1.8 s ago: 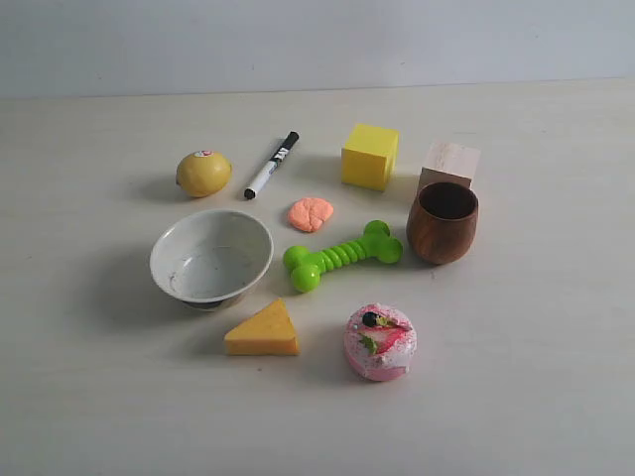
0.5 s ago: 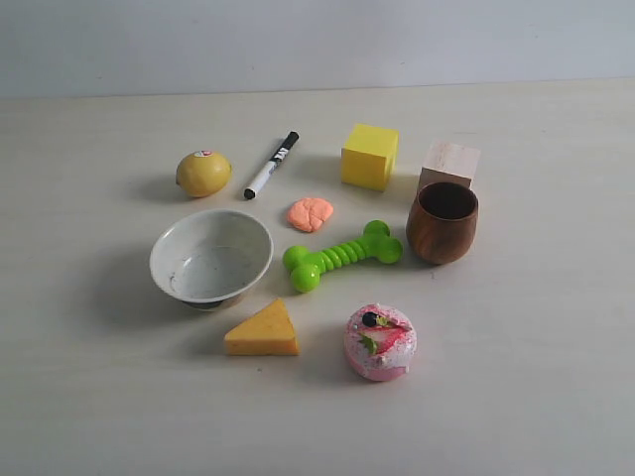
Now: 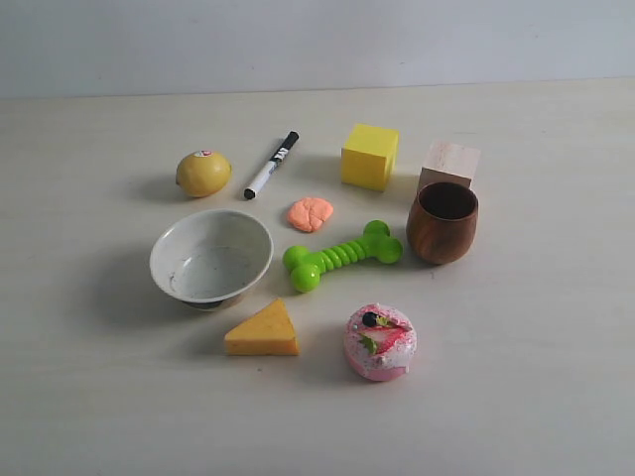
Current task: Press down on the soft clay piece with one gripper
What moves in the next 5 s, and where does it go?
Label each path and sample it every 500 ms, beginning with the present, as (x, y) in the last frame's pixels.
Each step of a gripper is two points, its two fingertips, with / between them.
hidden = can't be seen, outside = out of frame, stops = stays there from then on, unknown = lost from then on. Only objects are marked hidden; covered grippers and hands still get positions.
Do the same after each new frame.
robot's left gripper: outside outside (215, 23)/(215, 24) (246, 94)/(246, 94) (256, 127)/(256, 127) (285, 153)/(286, 154) (319, 185)/(319, 186) (321, 191)/(322, 192) (307, 199)/(308, 199) (310, 204)/(311, 204) (312, 211)/(312, 212)

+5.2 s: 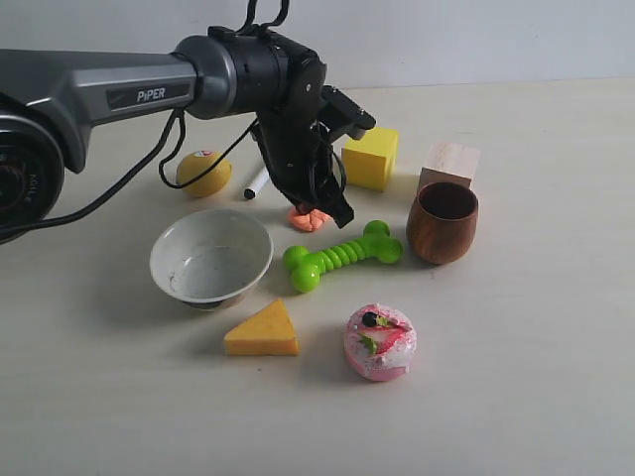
robot's left gripper: (311, 214)/(312, 215) (312, 225)/(312, 225) (311, 228)/(311, 228) (309, 231)/(310, 232) (310, 229)/(310, 229) (312, 221)/(312, 222) (314, 215)/(314, 215) (315, 207)/(315, 207) (315, 197)/(315, 197) (302, 156)/(303, 156) (254, 87)/(254, 87)

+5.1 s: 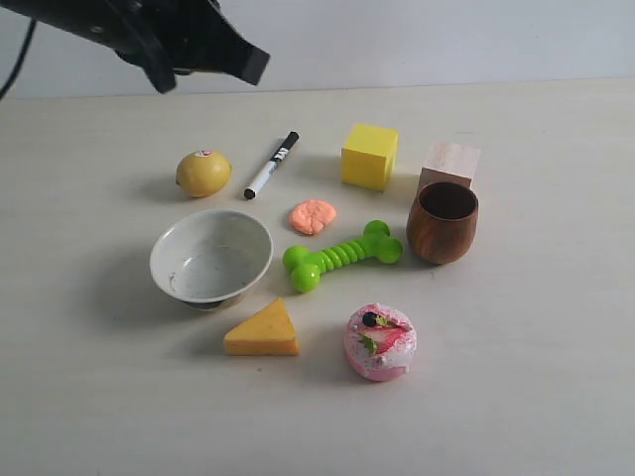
robot's left gripper: (236, 65)/(237, 65) outside outside outside outside outside outside stops

